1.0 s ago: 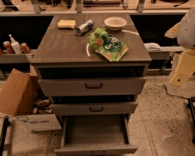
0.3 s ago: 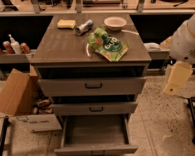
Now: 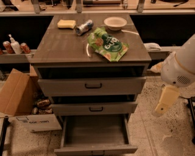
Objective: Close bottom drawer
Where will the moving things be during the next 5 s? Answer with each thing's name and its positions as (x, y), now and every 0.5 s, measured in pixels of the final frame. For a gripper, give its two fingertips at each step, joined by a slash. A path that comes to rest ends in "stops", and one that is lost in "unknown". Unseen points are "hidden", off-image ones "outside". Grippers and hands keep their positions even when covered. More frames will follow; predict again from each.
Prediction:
robot gripper with yellow fingers: (156, 116)/(153, 110) (147, 135)/(144, 129) (147, 138)/(144, 132) (136, 146)/(135, 140) (128, 155)/(127, 148) (122, 155)/(121, 155) (120, 155)/(119, 155) (118, 155)/(117, 155) (115, 155)/(115, 155) stops

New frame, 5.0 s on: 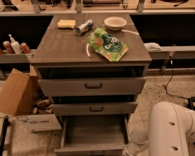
grey drawer with black handle: (96, 136) (96, 134) (95, 133) (95, 132) (95, 131) (95, 128) (94, 126) (94, 123) (94, 121) (94, 120) (94, 119)
robot gripper with yellow fingers: (115, 155)/(115, 155) (115, 155)/(114, 153) (114, 155)/(114, 150) (114, 154)/(114, 149) (115, 152)/(115, 147) (114, 146)/(115, 142) (113, 138)/(114, 134) (111, 134)/(112, 130) (111, 129)/(112, 126) (110, 127)/(111, 124) (109, 125)/(110, 122)

